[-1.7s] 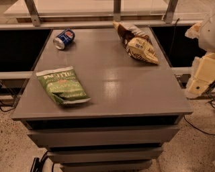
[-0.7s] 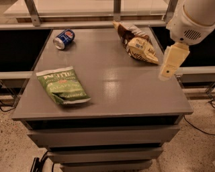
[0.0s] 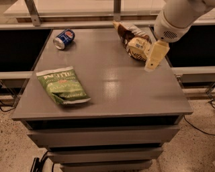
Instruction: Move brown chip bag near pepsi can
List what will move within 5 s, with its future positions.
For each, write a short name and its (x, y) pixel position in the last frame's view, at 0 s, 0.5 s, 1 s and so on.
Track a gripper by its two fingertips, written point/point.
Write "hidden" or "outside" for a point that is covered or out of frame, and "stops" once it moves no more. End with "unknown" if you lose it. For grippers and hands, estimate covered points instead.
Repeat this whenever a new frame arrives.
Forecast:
brown chip bag: (136, 43) (136, 43) (136, 43) (136, 43) (136, 43) (136, 43) (136, 43) (136, 42) (136, 41) (136, 39) (132, 35)
robot gripper: (148, 70)/(148, 63) (145, 62)/(145, 55) (144, 60)/(143, 52) (142, 60)/(141, 52) (137, 60)/(137, 51) (134, 60)/(133, 49) (133, 58)/(131, 48) (133, 54)/(132, 48) (134, 50)/(133, 47) (134, 47)/(133, 45) (132, 41)/(131, 39)

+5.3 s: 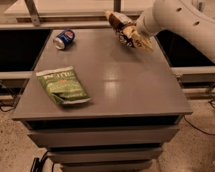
brown chip bag: (128, 32) (120, 26) (112, 21) (104, 22) (96, 27) (91, 29) (86, 32) (85, 33) (85, 35) (85, 39) (83, 42)
blue pepsi can: (64, 39) (64, 39) (64, 39) (64, 39) (64, 39) (64, 39) (64, 39) (64, 39) (63, 39) (61, 39) (58, 38)
robot gripper: (130, 36)/(129, 34) (123, 31)/(122, 29) (116, 28)/(115, 26) (109, 28)/(108, 26) (101, 32)/(100, 30) (96, 34)/(95, 32) (91, 37)/(90, 34) (90, 38)/(89, 36) (90, 41)/(89, 37) (90, 47)/(89, 39) (89, 54)/(87, 42)

